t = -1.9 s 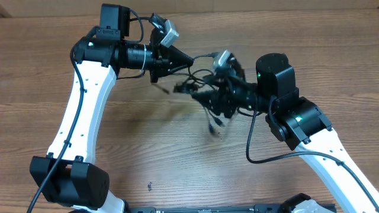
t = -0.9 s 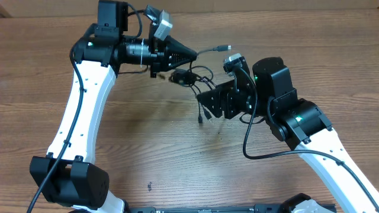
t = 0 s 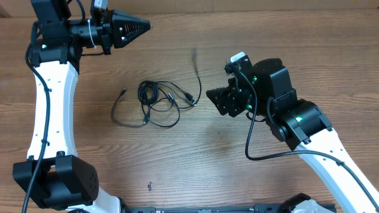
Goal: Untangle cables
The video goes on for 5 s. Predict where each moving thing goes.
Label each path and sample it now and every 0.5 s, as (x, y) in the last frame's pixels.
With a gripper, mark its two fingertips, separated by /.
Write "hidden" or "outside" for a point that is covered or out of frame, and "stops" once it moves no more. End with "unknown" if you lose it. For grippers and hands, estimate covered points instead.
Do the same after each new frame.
black cable bundle: (161, 102) (161, 101) (161, 101) (161, 101) (161, 101) (162, 98) (164, 67) (198, 46) (205, 80) stops
robot's left gripper: (149, 25)/(149, 25) (140, 53)/(155, 56) (130, 83)/(147, 90) (133, 87)/(152, 96) (139, 83)/(151, 89) (146, 90)/(146, 91) (151, 53)/(151, 53) (176, 48)/(180, 45) (188, 55)/(189, 53) (158, 74)/(172, 65) (177, 82)/(191, 77)
robot's right gripper: (209, 93)/(227, 82) (209, 88)/(230, 76) (209, 89)/(231, 76) (209, 89)/(231, 76) (209, 89)/(231, 76) (209, 89)/(231, 77) (197, 97)/(212, 84) (193, 104)/(204, 92) (202, 97)/(219, 90) (211, 91)/(232, 85) (212, 91)/(234, 85)

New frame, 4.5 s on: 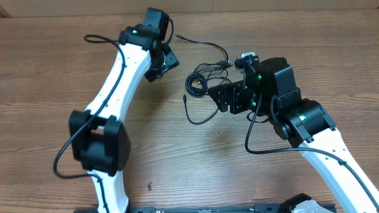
black cable bundle: (205, 80) (205, 80) (205, 80) (202, 79) (197, 83) (193, 94) (193, 101) (191, 101) (196, 110) (210, 102) (210, 108)
robot's left gripper: (158, 74)/(172, 65) (177, 82)/(191, 77) (179, 83)/(192, 81) (186, 84)/(186, 84) (174, 68)/(174, 68) (183, 66)/(183, 66) (192, 82)/(192, 82) (191, 84)/(191, 84) (201, 88)/(201, 88) (167, 54)/(184, 76) (185, 65)/(194, 89)
robot's right gripper: (211, 91)/(232, 85) (212, 91)/(234, 85) (210, 92)/(232, 87) (210, 92)/(232, 87) (208, 98)/(227, 88) (202, 98)/(214, 84) (208, 91)/(221, 77) (197, 99)/(206, 81) (198, 92)/(198, 91) (215, 84)/(215, 84) (215, 100)/(215, 100)

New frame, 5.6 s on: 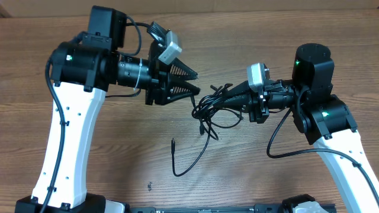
black cable bundle: (211, 115) (213, 114) (219, 115) (219, 107) (216, 95) (211, 82) (209, 76) (210, 74) (222, 72) (226, 66) (220, 66)
robot's left gripper: (198, 77)/(200, 90) (206, 86)/(209, 98) (209, 89)/(213, 103) (216, 95)/(216, 95) (178, 66)/(178, 66) (198, 58)/(198, 58) (212, 65)/(212, 65) (192, 67)/(193, 66) (130, 47)/(130, 47) (173, 69)/(189, 60) (191, 82)/(213, 56)
robot's right gripper: (215, 101)/(215, 101) (215, 99)/(215, 98) (216, 97)/(216, 97) (218, 93)/(218, 89) (213, 89)/(228, 62) (200, 81)/(226, 67) (214, 70)/(219, 68) (231, 66)/(231, 66) (243, 61)/(243, 61) (236, 52)/(236, 52) (231, 49)/(231, 49)

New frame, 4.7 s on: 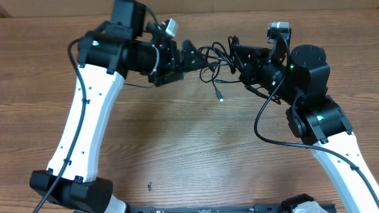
black cable bundle: (223, 63) (218, 67) (213, 71) (209, 73) (209, 70) (224, 71) (257, 83) (278, 114) (279, 125) (278, 124) (272, 122)
robot's left gripper: (184, 76)/(207, 62) (200, 81)/(220, 51) (199, 72)/(209, 54) (200, 61)/(200, 61) (198, 55)/(198, 55) (191, 51)/(191, 51) (136, 33)/(136, 33) (145, 54)/(145, 54) (177, 72)/(177, 72) (173, 71)/(173, 71) (172, 71)/(172, 71)
robot's right gripper: (234, 48)/(234, 48) (229, 50)/(229, 50) (223, 56)/(223, 56) (219, 61)/(219, 61) (243, 63)/(243, 63) (262, 68)/(262, 69) (298, 74)/(299, 74) (284, 69)/(284, 69) (270, 71)/(301, 79) (271, 114)/(303, 119) (264, 120)/(287, 121)

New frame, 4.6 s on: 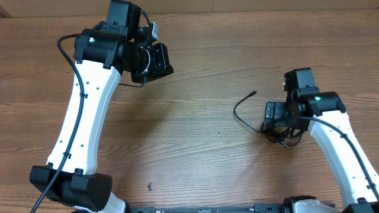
black cable bundle: (278, 124) (270, 122) (263, 120) (224, 77) (221, 84) (221, 84) (224, 83) (218, 77) (215, 74) (212, 71) (214, 69)
robot's left gripper: (173, 71)/(173, 71) (172, 71)/(172, 71) (172, 71)/(172, 71) (183, 73)/(185, 71) (188, 74)/(194, 68) (205, 83)/(215, 73) (214, 86)/(221, 79) (204, 79)/(204, 79) (164, 70)/(164, 70) (171, 54)/(172, 54) (202, 61)/(202, 61)
robot's right gripper: (269, 117)/(301, 120) (265, 122)/(287, 123) (263, 120)/(264, 120) (235, 76)/(235, 76) (232, 78)/(232, 78) (232, 79)/(232, 79) (233, 73)/(233, 73) (249, 63)/(249, 63) (292, 59)/(292, 59) (226, 81)/(231, 79) (219, 65)/(227, 77)

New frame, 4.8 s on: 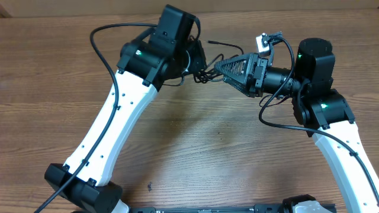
black cable bundle: (211, 69) (219, 70) (227, 70) (224, 71) (205, 73) (156, 74) (117, 80) (150, 72) (174, 72) (187, 85) (199, 102)
robot's left gripper: (196, 60)/(196, 60) (211, 65)/(211, 65) (223, 66)/(223, 66) (215, 69)/(215, 69) (166, 76)/(166, 76) (150, 79)/(150, 79) (86, 84)/(86, 83) (133, 62)/(133, 62) (162, 64)/(162, 64) (165, 79)/(165, 79) (192, 93)/(192, 93)
robot's right gripper: (217, 68)/(224, 76) (223, 58)/(233, 73) (228, 57)/(234, 68) (233, 63)/(233, 63) (253, 59)/(253, 59) (253, 62)/(253, 62) (281, 48)/(281, 56) (219, 83)/(232, 76) (189, 107)/(202, 94) (194, 94)/(212, 80) (199, 88)/(220, 74)

